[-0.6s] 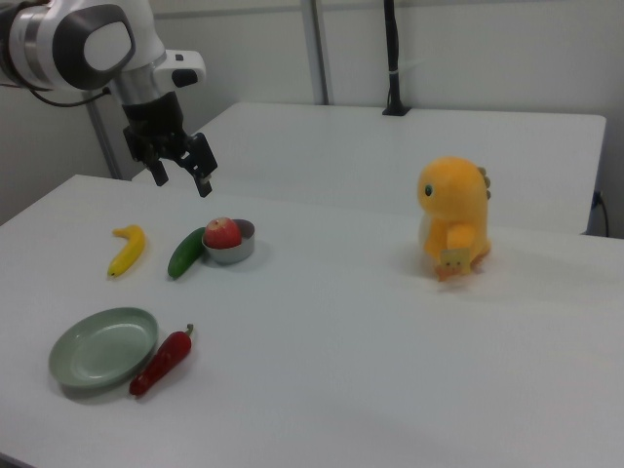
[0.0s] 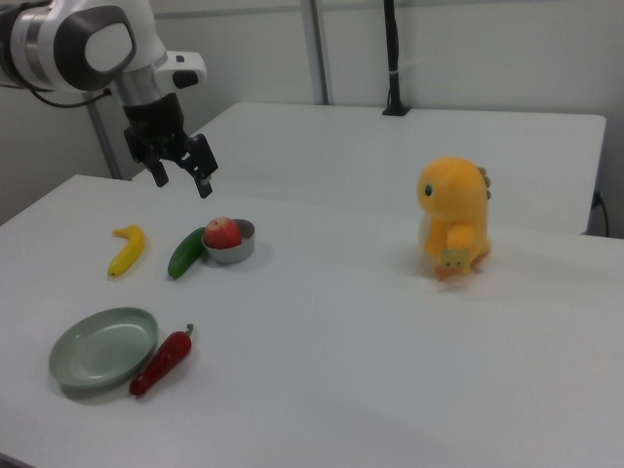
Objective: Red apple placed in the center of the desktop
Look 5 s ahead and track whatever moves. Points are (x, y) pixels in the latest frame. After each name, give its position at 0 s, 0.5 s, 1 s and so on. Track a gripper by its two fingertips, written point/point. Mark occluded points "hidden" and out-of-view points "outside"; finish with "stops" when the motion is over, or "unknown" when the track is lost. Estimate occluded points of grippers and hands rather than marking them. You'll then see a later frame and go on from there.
red apple: (222, 236) (222, 236) (222, 236) (222, 236) (222, 236) (222, 236) (222, 236) (222, 236) (223, 236) (226, 228) (229, 209)
gripper: (207, 194)/(168, 185) (215, 210)/(176, 200) (228, 193)/(191, 185) (226, 195)/(190, 187) (229, 207)/(195, 199) (235, 219)/(202, 214) (236, 219)/(202, 216) (240, 225)/(206, 224) (238, 225)/(211, 225) (241, 220)/(217, 220) (242, 203)/(217, 203)

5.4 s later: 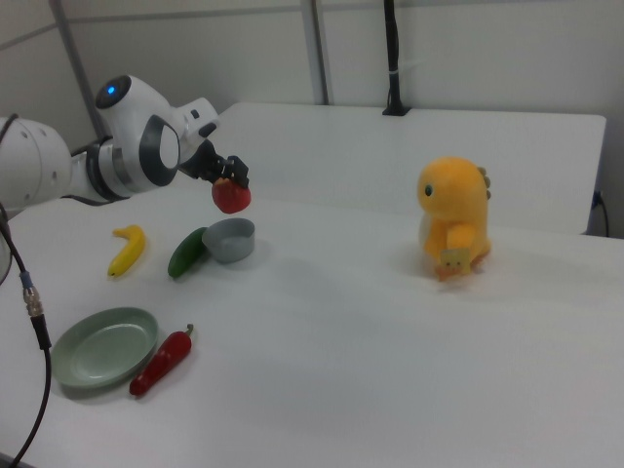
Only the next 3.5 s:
red apple: (231, 194) (236, 192) (246, 235) (257, 278) (266, 318) (268, 323) (271, 327) (272, 331)
gripper: (246, 184)/(222, 183) (252, 179)/(227, 177) (252, 213)/(228, 210) (264, 278)/(241, 274) (290, 311)/(267, 304) (299, 312)/(274, 304) (303, 293)/(270, 284) (270, 215)/(239, 199)

